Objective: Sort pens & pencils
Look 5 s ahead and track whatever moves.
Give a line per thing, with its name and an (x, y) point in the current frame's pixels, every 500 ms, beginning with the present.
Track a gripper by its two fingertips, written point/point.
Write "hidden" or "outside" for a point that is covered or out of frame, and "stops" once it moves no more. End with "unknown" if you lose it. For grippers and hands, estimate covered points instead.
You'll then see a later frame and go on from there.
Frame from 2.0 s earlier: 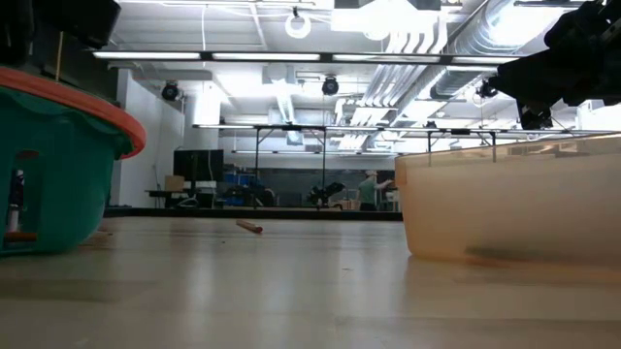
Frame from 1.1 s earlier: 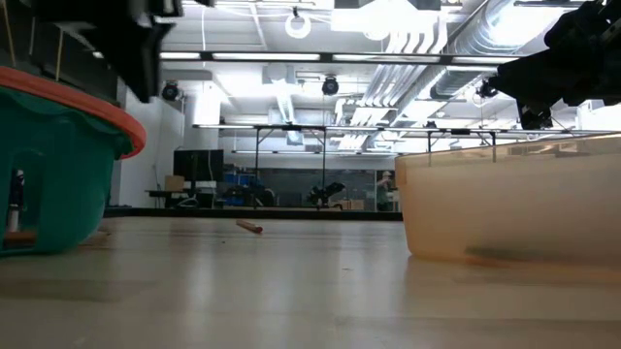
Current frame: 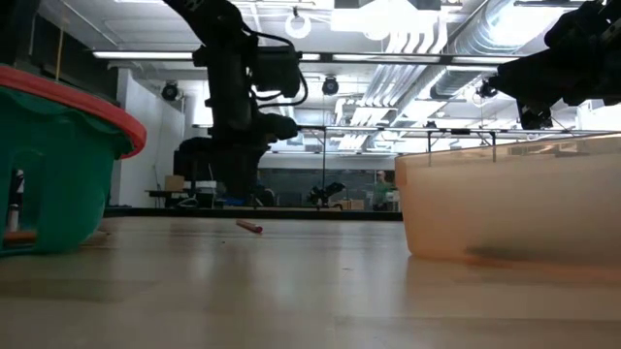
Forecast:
orange pencil: (248, 226) (248, 226) (255, 226) (258, 226) (259, 226) (257, 226) (255, 217) (248, 178) (241, 140) (221, 102) (148, 66)
robot's left gripper: (238, 187)/(246, 186) (237, 210)/(252, 208) (246, 212)/(261, 210) (246, 208)/(261, 205) (249, 215)/(264, 214) (244, 218)/(256, 218) (248, 217)/(249, 218) (256, 193)/(256, 193) (250, 157)/(250, 157) (219, 80)/(219, 80) (163, 29)/(163, 29)

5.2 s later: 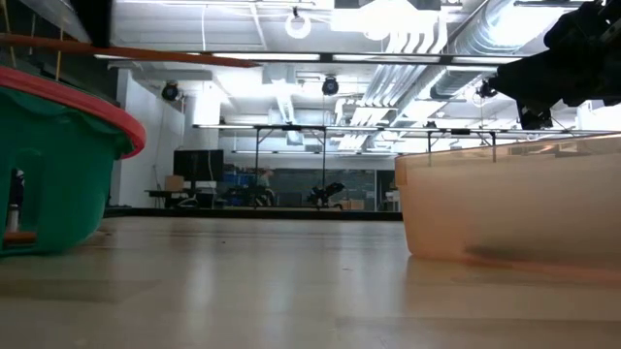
orange pencil: (118, 52) (68, 52) hidden hidden (19, 230) stops
robot's left gripper: (116, 27)/(116, 27) outside outside outside outside outside outside outside (278, 1)/(278, 1) (256, 13)/(256, 13) (236, 39)/(236, 39)

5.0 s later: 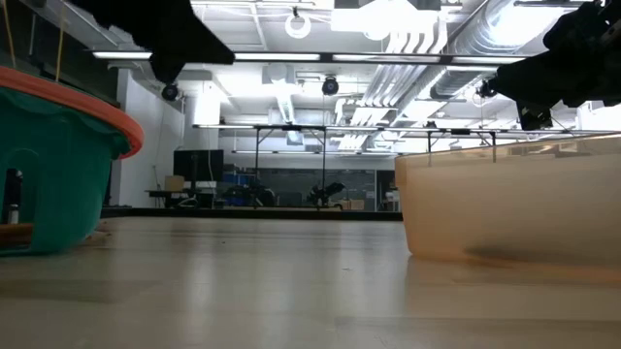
robot's left gripper: (236, 39)/(236, 39) (220, 75)/(220, 75) (192, 43)/(192, 43) (171, 74)/(171, 74) (168, 84)/(168, 84) (167, 90)/(167, 90) stops

